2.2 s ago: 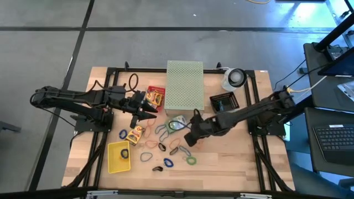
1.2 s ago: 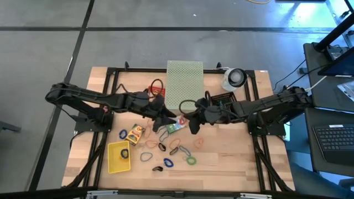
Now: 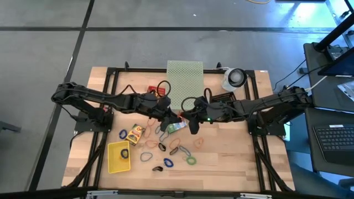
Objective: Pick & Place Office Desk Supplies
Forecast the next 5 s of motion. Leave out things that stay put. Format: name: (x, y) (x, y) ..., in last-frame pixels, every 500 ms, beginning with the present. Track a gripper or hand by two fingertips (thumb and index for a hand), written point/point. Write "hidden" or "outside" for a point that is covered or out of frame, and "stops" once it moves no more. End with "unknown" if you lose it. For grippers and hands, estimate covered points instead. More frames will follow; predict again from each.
red-orange hair tie: (180, 116) (179, 118) (155, 132) hidden hidden hidden hidden hidden (121, 161) stops
robot's left gripper: (181, 119)/(182, 121) (179, 119)/(180, 119) (155, 131)/(156, 131) (121, 153)/(121, 154) (120, 157)/(120, 157) (121, 156)/(122, 157) (118, 155)/(120, 160) (121, 136)/(124, 140) (121, 125)/(123, 129) (122, 128)/(124, 132) (121, 130)/(123, 133)
robot's right gripper: (181, 115)/(181, 114) (179, 122)/(181, 118) (180, 118)/(181, 112) (185, 116)/(186, 111) (185, 117)/(186, 113) (186, 121)/(186, 117) (187, 124)/(187, 120) stops

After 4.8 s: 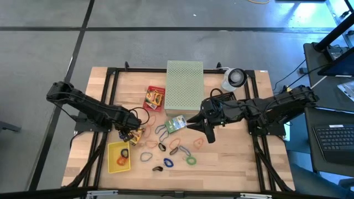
robot's left gripper: (122, 129)/(124, 132) (122, 130)/(123, 134) (122, 131)/(122, 132) (122, 132)/(122, 132) (123, 129)/(123, 129) (123, 127)/(123, 127) (130, 124)/(130, 124) (124, 139)/(124, 139) (125, 150)/(125, 150) (124, 154)/(124, 154) (125, 156)/(125, 156)

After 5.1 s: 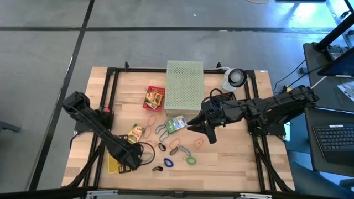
yellow crayon box: (135, 134) (135, 134) (135, 134) hidden hidden hidden (135, 134) (135, 134) (135, 133) (137, 132) (139, 127)
human hand: outside outside (298, 171)/(288, 159) (292, 159)/(286, 160) (289, 153)/(284, 161) (289, 159)/(285, 167) (290, 169)/(287, 176) (286, 157)/(282, 163) (285, 152)/(281, 157) (287, 155)/(283, 159) (301, 157)/(288, 167)
robot's left gripper: (125, 156)/(125, 156) (123, 153)/(123, 156) (119, 154)/(120, 159) (136, 141)/(136, 145) (137, 143)/(136, 147) (136, 143)/(136, 149) (134, 144)/(133, 149) (133, 143)/(132, 148) (134, 143)/(134, 143) (137, 139)/(137, 139) (139, 132)/(139, 132)
robot's right gripper: (187, 129)/(187, 124) (188, 131)/(188, 126) (188, 131)/(188, 126) (188, 132)/(188, 128) (189, 135)/(189, 130) (189, 135)/(189, 130) (190, 136)/(189, 132) (191, 138)/(190, 133) stops

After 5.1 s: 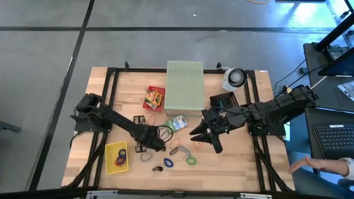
human hand: (306, 157)/(290, 169) (305, 149)/(288, 157) (305, 146)/(286, 154) (304, 144)/(284, 153) (304, 144)/(284, 151) (306, 145)/(284, 152) (306, 145)/(283, 153) (305, 145)/(283, 153) (304, 146)/(283, 153) (301, 146)/(290, 158) (301, 146)/(293, 159)
robot's left gripper: (139, 131)/(139, 131) (136, 118)/(136, 118) (136, 104)/(136, 104) (138, 98)/(138, 98) (134, 108)/(134, 108) (125, 111)/(128, 112) (123, 118)/(127, 118) (122, 121)/(127, 120) (123, 125)/(128, 125) (125, 127)/(129, 126) (127, 124)/(129, 123)
robot's right gripper: (191, 139)/(190, 134) (191, 139)/(190, 134) (191, 139)/(190, 134) (191, 139)/(190, 134) (191, 139)/(190, 134) (193, 144)/(191, 139) (193, 144)/(192, 140) (193, 145)/(192, 140) (195, 147)/(193, 142) stops

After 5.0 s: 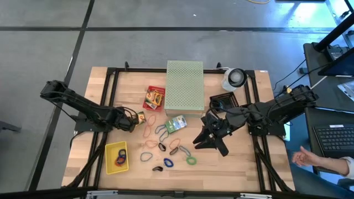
yellow crayon box: (136, 120) (138, 119) (144, 121) (139, 116) (139, 108) (144, 95) (149, 95) (153, 99) stops
human hand: (301, 146)/(293, 159) (300, 146)/(293, 159) (300, 146)/(293, 159) (300, 146)/(293, 159) (300, 146)/(293, 159) (298, 156)/(295, 163) (295, 158)/(293, 163) (296, 160)/(294, 165) (301, 164)/(295, 163) (303, 155)/(297, 162) (306, 151)/(298, 161)
robot's left gripper: (127, 124)/(129, 123) (131, 124)/(131, 124) (139, 122)/(139, 122) (142, 114)/(142, 114) (143, 102)/(143, 102) (145, 90)/(145, 90) (150, 93)/(150, 93) (150, 99)/(150, 99) (148, 98)/(149, 99) (146, 97)/(150, 99) (151, 98)/(155, 100)
robot's right gripper: (195, 148)/(193, 143) (196, 149)/(194, 145) (196, 149)/(194, 145) (196, 149)/(194, 145) (196, 149)/(194, 145) (195, 148)/(193, 144) (194, 147)/(192, 142) (194, 146)/(192, 142) (194, 146)/(192, 142) (193, 143)/(191, 140) (190, 138)/(191, 134)

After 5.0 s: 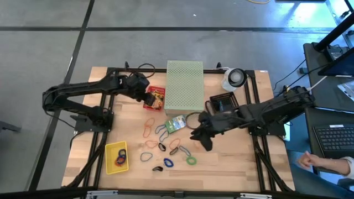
human hand: (306, 151)/(298, 161) outside outside outside outside (350, 180)/(351, 186) (343, 178)/(345, 186) (338, 175)/(340, 185) (323, 177)/(317, 172) (309, 178)/(300, 163) (301, 174)/(298, 162)
robot's left gripper: (151, 98)/(155, 100) (158, 112)/(160, 114) (157, 128)/(158, 131) (159, 124)/(160, 128) (161, 123)/(163, 129) (162, 120)/(164, 127) (163, 122)/(165, 129) (162, 125)/(162, 126) (159, 128)/(159, 128) (158, 127)/(158, 127) (173, 118)/(173, 118)
robot's right gripper: (190, 138)/(191, 134) (189, 130)/(191, 126) (195, 130)/(196, 126) (196, 134)/(197, 130) (201, 131)/(202, 127) (207, 126)/(207, 123) stops

